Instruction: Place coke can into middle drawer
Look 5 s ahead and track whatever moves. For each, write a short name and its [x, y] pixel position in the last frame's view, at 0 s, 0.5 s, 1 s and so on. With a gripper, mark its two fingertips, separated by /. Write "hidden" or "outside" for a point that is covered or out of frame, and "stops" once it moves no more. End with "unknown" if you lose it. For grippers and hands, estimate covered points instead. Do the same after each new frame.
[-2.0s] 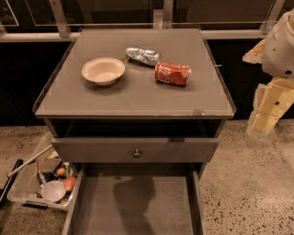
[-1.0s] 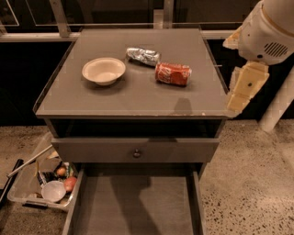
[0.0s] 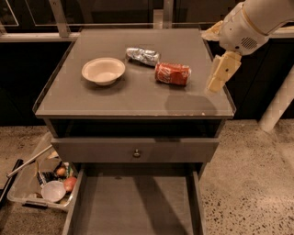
robot gripper: [210, 92]/[202, 35] [205, 91]/[198, 34] [190, 88]/[189, 30] [182, 85]/[183, 31] [176, 85]/[178, 35] [172, 88]/[174, 43] [169, 90]/[170, 47] [166, 85]/[168, 55] [164, 79]/[164, 62] stops

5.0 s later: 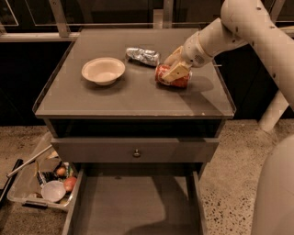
red coke can: [173, 76] [184, 80] [194, 81] [201, 88] [205, 101] [201, 124] [189, 148] [179, 157] [164, 176] [156, 182] [154, 183]
robot gripper: [164, 79]/[164, 62] [174, 81]/[175, 65] [183, 83]/[185, 65] [190, 90]/[192, 70] [193, 104]/[197, 82] [188, 126]/[194, 103] [177, 151]/[183, 128] [167, 160]/[173, 137] [153, 179]/[159, 157] [145, 187]/[152, 166] [143, 189]/[150, 169]

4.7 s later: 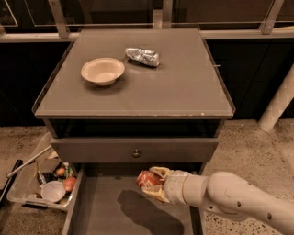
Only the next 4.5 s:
red coke can: [153, 184] [154, 183] [153, 184] [155, 185] [156, 187] [158, 191] [154, 196] [149, 199] [146, 201] [146, 202]
robot gripper: [143, 190]/[150, 169] [144, 188]/[151, 168] [142, 189]/[150, 169] [144, 192]/[150, 172] [147, 194]/[151, 175] [149, 198]/[153, 179] [146, 203]/[150, 185] [141, 207]/[145, 188] [139, 208]/[143, 190] [138, 210]/[142, 191]

